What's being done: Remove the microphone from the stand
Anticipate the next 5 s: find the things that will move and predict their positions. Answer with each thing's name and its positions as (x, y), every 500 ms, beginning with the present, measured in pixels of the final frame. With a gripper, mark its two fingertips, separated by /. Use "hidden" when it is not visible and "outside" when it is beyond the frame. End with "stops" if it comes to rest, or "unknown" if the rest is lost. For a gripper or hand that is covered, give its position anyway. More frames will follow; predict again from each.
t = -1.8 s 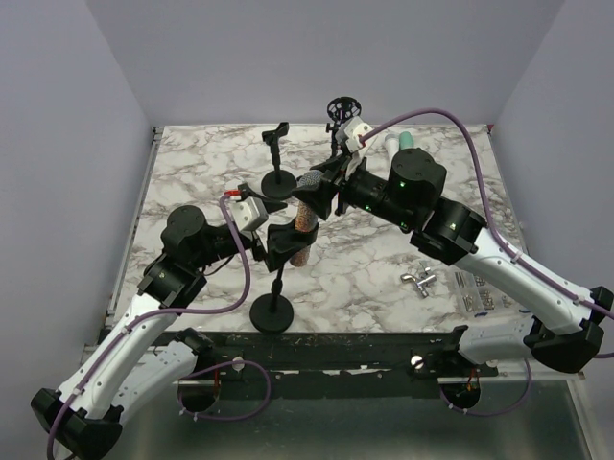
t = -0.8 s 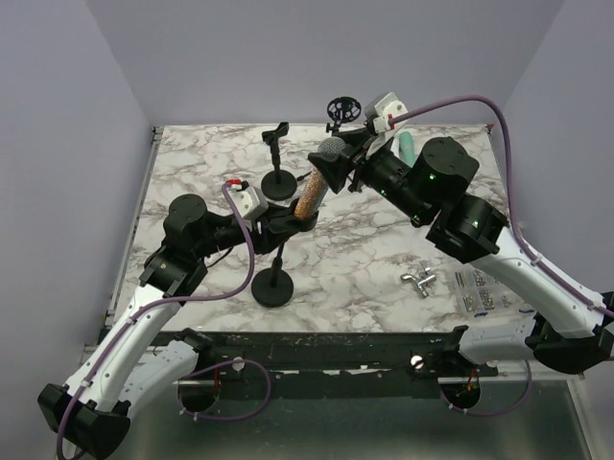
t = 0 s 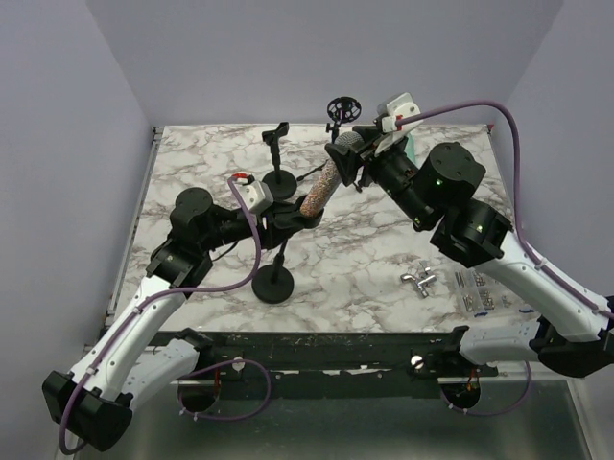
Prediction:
glittery microphone: (329, 174) (326, 173) (323, 172) (359, 166) (388, 179) (409, 205) (428, 212) (433, 195) (438, 196) (439, 185) (437, 171)
robot's left gripper: (296, 208)/(303, 222) (293, 207)/(304, 228) (295, 212)/(301, 223) (294, 209)/(302, 223) (281, 201)/(297, 224) (261, 191)/(288, 222) (232, 186)/(267, 208) (233, 186)/(268, 206) (234, 186)/(269, 205) (227, 183)/(264, 201) (221, 178)/(260, 194)
robot's right gripper: (329, 142)/(352, 127) (318, 144)/(340, 126) (318, 141)/(340, 123) (366, 114)/(394, 102) (387, 142)/(412, 136) (422, 176)/(442, 177) (450, 184)/(468, 188) (454, 163)/(471, 166) (455, 176)/(472, 177) (449, 159)/(466, 158) (431, 138)/(447, 133)

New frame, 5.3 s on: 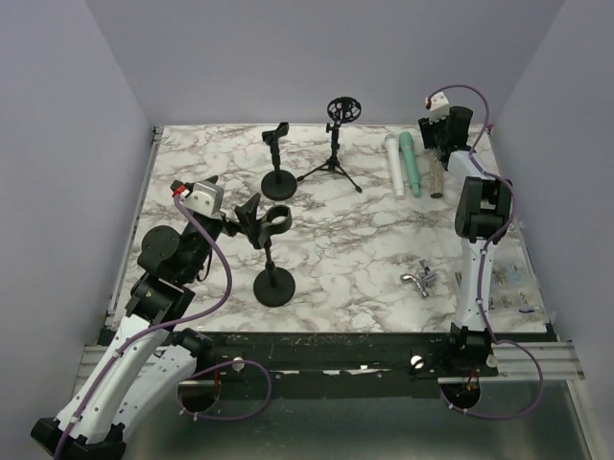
robot's left gripper: (219, 176)/(258, 193) (219, 176)/(258, 192) (219, 175)/(259, 192) (226, 178)/(263, 196) (230, 193)/(265, 210) (210, 210)/(241, 218) (249, 239)/(262, 227) (256, 235)/(264, 223) (252, 239)/(257, 228) (256, 252)/(266, 240) (241, 255)/(262, 244)
robot's right gripper: (423, 135)/(438, 129) (420, 136)/(435, 129) (419, 132)/(444, 124) (424, 114)/(452, 122) (380, 172)/(405, 180) (357, 212)/(377, 216) (352, 217)/(372, 221) (352, 219)/(372, 222) (351, 222)/(371, 226) stops

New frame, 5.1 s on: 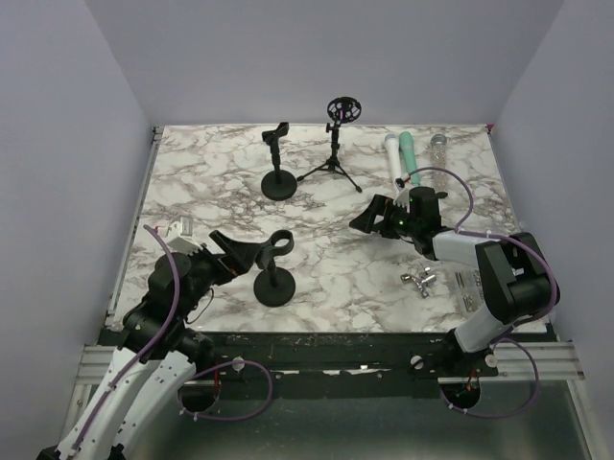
black round-base stand with ring clip: (274, 270) (274, 270) (274, 270) (272, 267) (263, 256) (245, 219) (227, 164) (233, 146) stops
robot's left gripper: (235, 254)/(258, 244) (245, 232)/(274, 247) (268, 233)/(289, 258) (261, 239)/(272, 249) (249, 229)/(264, 238) (233, 193)/(251, 197) (211, 135)/(229, 135) (220, 120)/(236, 119) (209, 124)/(235, 119) (194, 118)/(229, 109) (259, 201)/(288, 204)

